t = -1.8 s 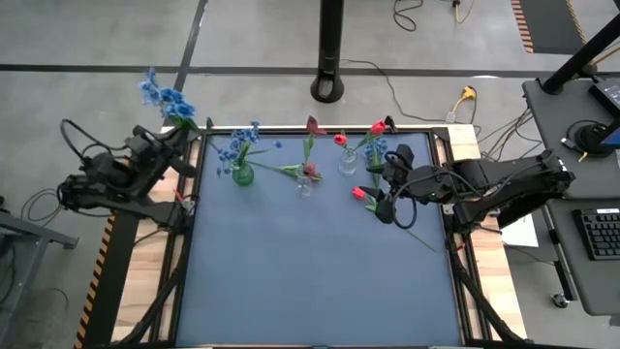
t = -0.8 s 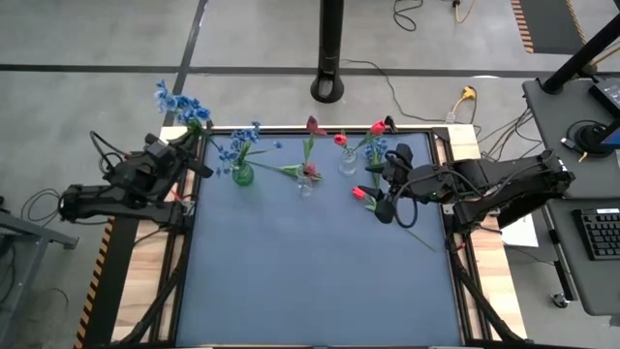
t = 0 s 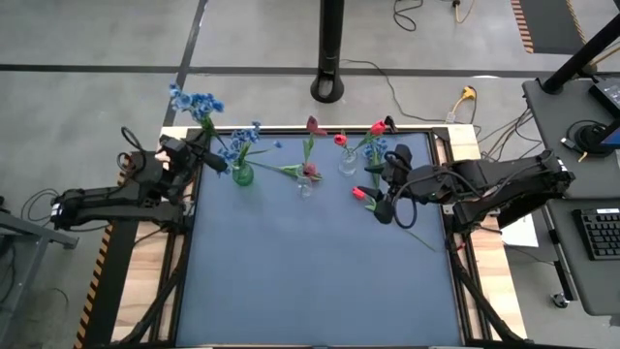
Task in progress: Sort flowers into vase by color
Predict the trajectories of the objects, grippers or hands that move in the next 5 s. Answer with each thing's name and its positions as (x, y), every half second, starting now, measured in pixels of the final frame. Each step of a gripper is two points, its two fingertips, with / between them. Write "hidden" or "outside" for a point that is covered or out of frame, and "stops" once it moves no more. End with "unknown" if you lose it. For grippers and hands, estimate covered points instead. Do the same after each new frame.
blue flower sprig: (202, 115) (208, 118) (213, 122) (219, 128) (225, 135) (230, 141) stops
robot's left gripper: (211, 126)/(211, 126) (217, 132)/(217, 132) (220, 134)/(221, 134) (220, 135)/(224, 137) (220, 134)/(229, 139) (227, 135)/(235, 144) (248, 179)/(254, 190) (228, 210)/(232, 224) (235, 227)/(239, 241) stops
robot's right gripper: (357, 186)/(363, 170) (357, 187)/(363, 171) (357, 187)/(363, 171) (357, 187)/(363, 171) (357, 187)/(363, 171) (357, 188)/(363, 172) (362, 192)/(368, 177) (383, 205)/(391, 194) (387, 222)/(395, 211) (388, 226)/(396, 217) (387, 222)/(389, 219)

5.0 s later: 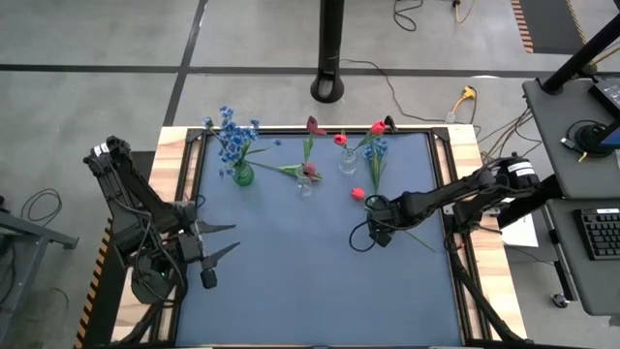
red tulip: (387, 215) (387, 215) (387, 215) (387, 215) (387, 215) (384, 219) (371, 220) (357, 199) (344, 172) (363, 138) (367, 128)
blue flower sprig: (376, 170) (376, 170) (376, 170) (376, 170) (376, 170) (375, 170) (372, 177) (368, 180) stops
robot's left gripper: (236, 227)/(240, 242) (237, 225)/(241, 239) (238, 221)/(243, 234) (239, 221)/(244, 235) (240, 217)/(245, 231) (240, 217)/(245, 231) (239, 217)/(245, 230) (239, 217)/(245, 231) (240, 217)/(245, 231) (239, 216)/(245, 229) (239, 212)/(245, 225)
robot's right gripper: (387, 222)/(389, 219) (384, 228)/(384, 228) (364, 237)/(364, 237) (378, 215)/(378, 215) (383, 217)/(389, 210) (384, 223)/(387, 218) (378, 230)/(378, 230) (342, 225)/(342, 225) (331, 184)/(331, 184) (361, 135)/(362, 134) (362, 127)/(362, 127)

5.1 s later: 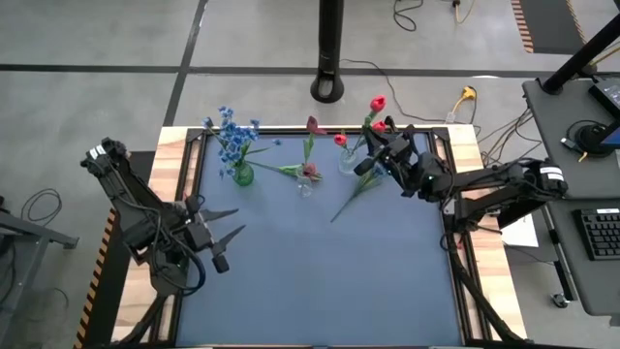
red tulip: (366, 127) (363, 125) (361, 124) (360, 129) (359, 144) stops
robot's left gripper: (239, 211)/(245, 224) (240, 209)/(246, 222) (239, 209)/(246, 222) (239, 209)/(246, 222) (239, 209)/(246, 222) (242, 212)/(249, 225) (271, 223)/(277, 235) (282, 248)/(284, 261) (298, 234)/(302, 245) (326, 223)/(332, 233) (336, 213)/(341, 222)
robot's right gripper: (363, 125)/(363, 125) (359, 121)/(360, 121) (359, 121)/(360, 121) (357, 124)/(361, 121) (355, 128)/(363, 122) (348, 134)/(363, 123) (349, 140)/(367, 124) (350, 140)/(369, 121) (350, 179)/(359, 157) (367, 196)/(372, 177) (367, 198)/(372, 179)

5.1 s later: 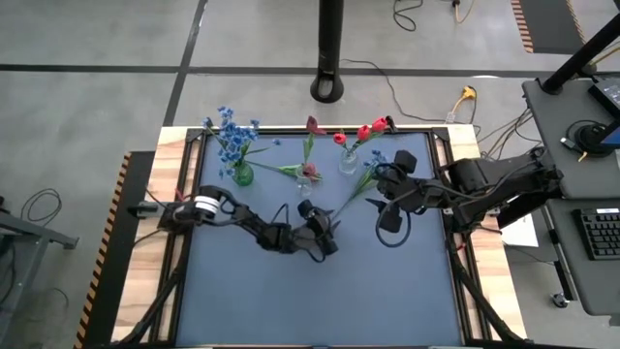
blue flower sprig: (364, 182) (366, 185) (371, 198) (363, 202) (356, 205) (358, 206) (361, 209) (360, 222) (343, 235) (327, 236) (331, 231)
robot's left gripper: (335, 211)/(340, 220) (334, 211)/(338, 218) (334, 214)/(335, 215) (317, 229)/(317, 229) (310, 228)/(313, 234) (328, 213)/(332, 222) (330, 219)/(331, 222) (333, 230)/(333, 230) (303, 245)/(303, 245) (279, 245)/(279, 245) (290, 240)/(290, 240)
robot's right gripper: (367, 198)/(372, 179) (367, 198)/(372, 180) (367, 198)/(372, 180) (372, 198)/(377, 181) (372, 198)/(377, 181) (373, 201)/(378, 184) (373, 202)/(378, 185) (377, 209)/(380, 191) (382, 219)/(384, 200) (347, 239)/(347, 219) (306, 244)/(307, 223)

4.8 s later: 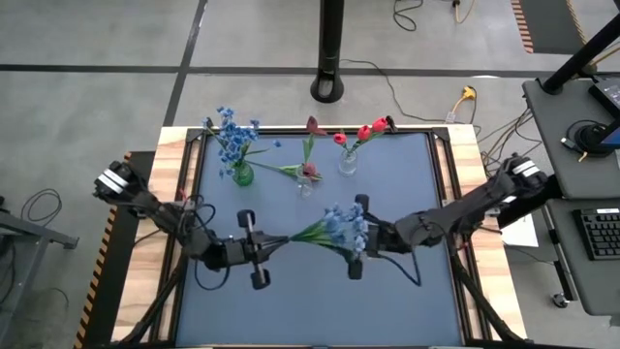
blue flower sprig: (331, 232) (330, 229) (324, 231) (307, 190) (293, 162) (272, 156) (260, 156) (259, 158) (257, 160) stops
robot's left gripper: (287, 241)/(287, 241) (293, 237)/(293, 237) (284, 220)/(289, 228) (257, 214)/(266, 224) (281, 255)/(280, 265) (245, 211)/(245, 211) (237, 192)/(240, 196) (230, 185)/(243, 197) (223, 178)/(238, 189) (222, 174)/(237, 184) (223, 173)/(239, 181)
robot's right gripper: (320, 241)/(322, 221) (293, 247)/(294, 228) (293, 231)/(293, 230) (288, 200)/(288, 199) (272, 151)/(272, 150) (254, 172)/(254, 171) (258, 156)/(258, 155) (260, 161)/(260, 161) (258, 167)/(257, 166) (248, 169)/(248, 169) (247, 168)/(247, 167)

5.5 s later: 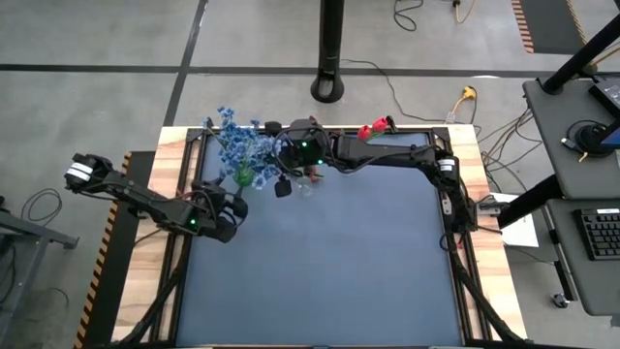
blue flower sprig: (254, 161) (254, 161) (254, 161) (252, 160) (249, 157) (248, 154) (248, 152) (247, 150) stops
robot's right gripper: (248, 165)/(248, 164) (248, 165)/(248, 164) (248, 165)/(248, 164) (244, 162)/(244, 161) (242, 159)/(242, 159) stops

